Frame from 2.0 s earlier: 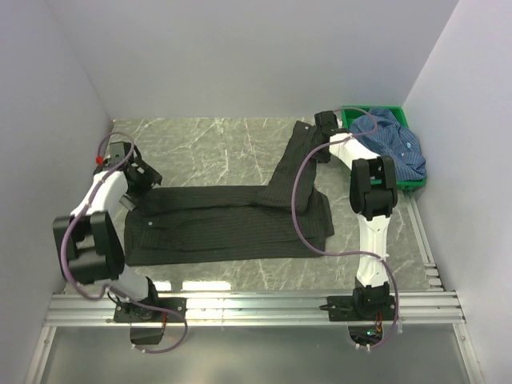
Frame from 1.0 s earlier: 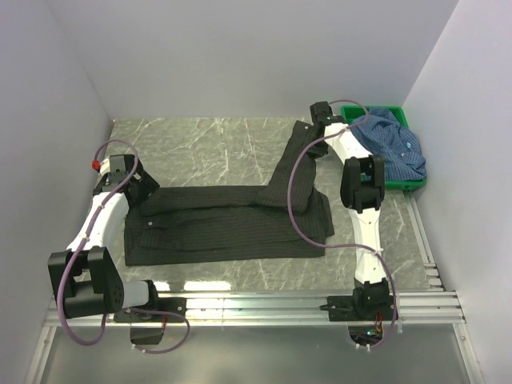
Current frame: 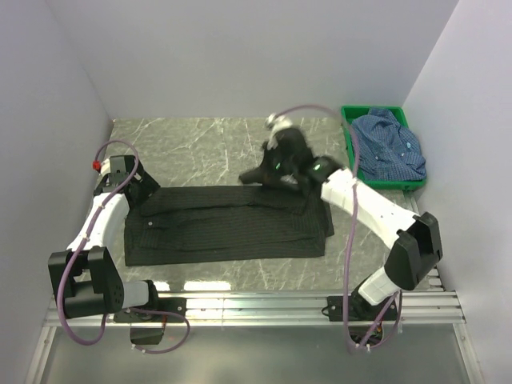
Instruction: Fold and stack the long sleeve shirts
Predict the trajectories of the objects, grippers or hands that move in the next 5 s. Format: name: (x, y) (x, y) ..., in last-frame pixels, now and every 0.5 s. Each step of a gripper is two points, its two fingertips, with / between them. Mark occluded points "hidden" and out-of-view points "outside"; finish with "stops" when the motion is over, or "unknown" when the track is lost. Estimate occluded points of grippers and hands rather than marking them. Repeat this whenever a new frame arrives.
robot's left gripper: (133, 209)/(153, 190) (139, 209)/(160, 192) (148, 199)/(166, 182) (156, 205)/(171, 187) (154, 205)/(167, 186) (165, 196)/(184, 177) (226, 228)/(251, 222) (256, 223)/(276, 224) (260, 227)/(263, 228) (257, 218)/(259, 218) (249, 229)/(251, 229)
robot's right gripper: (262, 167)/(262, 167) (246, 239)/(246, 239) (267, 199)/(274, 197) (285, 187)/(289, 189) (302, 191)/(307, 194) (325, 159)/(343, 169) (309, 198)/(329, 204) (315, 200)/(335, 206) (315, 202)/(335, 209) (312, 203)/(332, 210) (305, 208)/(324, 214)

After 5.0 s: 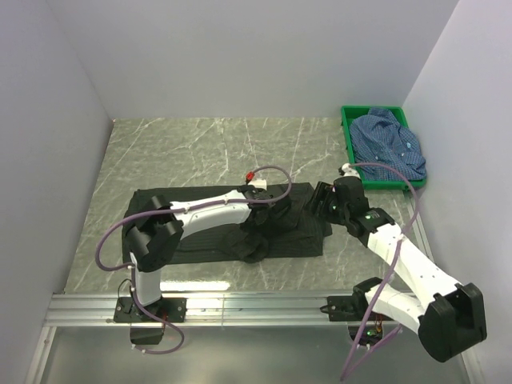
robot's left gripper: (249, 229)/(252, 229) (243, 232)/(248, 232) (240, 232)/(246, 232) (237, 225)/(237, 225) (219, 215)/(219, 215) (199, 233)/(199, 233) (212, 231)/(212, 231) (197, 190)/(197, 190) (174, 201)/(174, 201) (161, 213)/(161, 209) (155, 220)/(166, 205)
robot's right gripper: (306, 207)/(325, 213) (303, 211)/(321, 216) (301, 212)/(319, 217) (301, 212)/(318, 216) (284, 199)/(300, 199) (259, 222)/(274, 218) (264, 225)/(280, 220) (275, 212)/(292, 207) (277, 215)/(294, 210) (273, 217)/(289, 212) (269, 223)/(284, 217)

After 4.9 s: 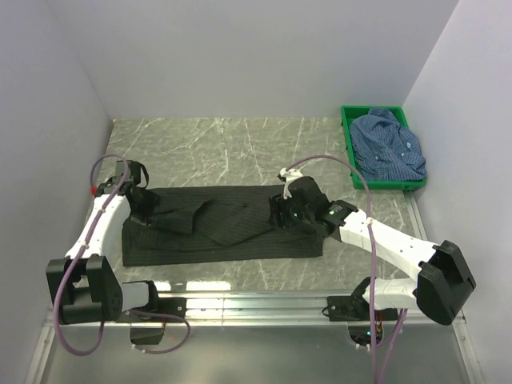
robot's left gripper: (152, 220)/(158, 206) (179, 224)/(194, 217) (185, 226)/(189, 225) (185, 208)/(185, 208) (182, 214)/(182, 214) (164, 220)/(164, 220) (160, 213)/(171, 211) (147, 206)/(162, 198) (147, 204)/(154, 196) (148, 209)/(157, 200) (151, 212)/(156, 206)

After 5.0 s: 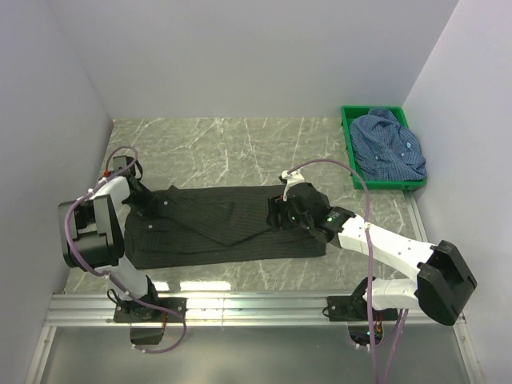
robot's left gripper: (151, 212)/(156, 207) (154, 211)/(159, 205) (157, 209)/(157, 209) (147, 210)/(147, 210) (136, 229)/(147, 213) (168, 218)/(174, 210) (162, 221)/(166, 211) (156, 212)/(164, 201) (159, 223)/(167, 215) (155, 225)/(166, 211) (163, 207)/(175, 197)
robot's right gripper: (267, 221)/(284, 215) (268, 220)/(285, 215) (268, 220)/(285, 215) (270, 218)/(287, 214) (264, 218)/(280, 215) (246, 221)/(259, 222) (281, 208)/(293, 215) (263, 214)/(276, 216) (227, 238)/(239, 237) (259, 228)/(273, 228) (282, 222)/(296, 225)

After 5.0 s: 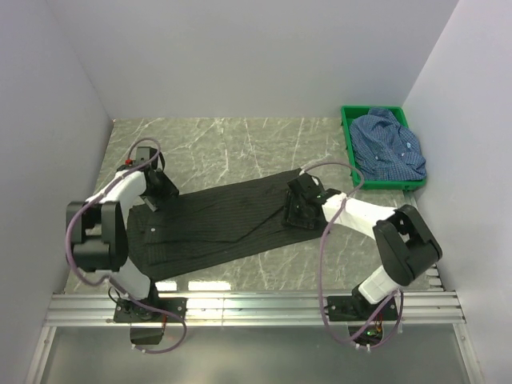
dark pinstriped long sleeve shirt: (226, 222) (231, 212) (236, 214) (236, 214) (237, 213) (251, 200) (251, 200) (251, 200) (251, 200) (251, 198) (249, 181)
robot's left gripper: (164, 208)/(176, 199) (176, 221)/(186, 211) (196, 249)/(209, 238) (200, 206)/(207, 201) (206, 209)/(210, 206) (218, 204)/(224, 197) (199, 221)/(217, 206) (206, 266)/(225, 257) (221, 275)/(227, 273) (223, 269)/(223, 269) (225, 225)/(225, 225)
robot's right gripper: (283, 222)/(297, 225) (279, 182)/(291, 186) (271, 154)/(285, 156) (265, 207)/(275, 208) (259, 211)/(266, 212) (276, 176)/(284, 177) (291, 207)/(308, 210) (295, 254)/(312, 258) (293, 256)/(304, 259) (299, 258)/(299, 258) (287, 213)/(287, 213)

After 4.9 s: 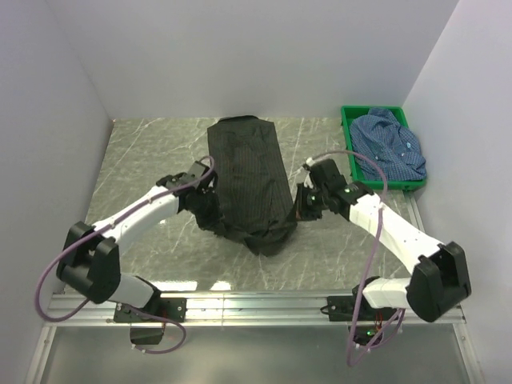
dark pinstriped long sleeve shirt: (249, 183) (247, 170) (245, 166) (243, 162) (244, 161) (246, 161) (246, 162) (246, 162) (241, 176) (231, 202) (230, 202)
robot's left gripper: (226, 231)/(226, 231) (214, 185)/(214, 185) (213, 182)/(213, 182) (211, 173)/(211, 173) (211, 168)/(211, 168) (209, 169)/(216, 165) (213, 155)/(226, 149) (241, 187)/(247, 186) (237, 201)/(243, 198) (225, 226)/(242, 222) (235, 215)/(247, 214)
robot's right gripper: (289, 219)/(289, 219) (278, 175)/(278, 175) (276, 168)/(276, 168) (272, 165)/(272, 165) (275, 162)/(275, 162) (279, 162)/(285, 164) (273, 147)/(284, 150) (267, 197)/(275, 200) (271, 205)/(280, 209) (271, 217)/(280, 219) (267, 226)/(275, 228)

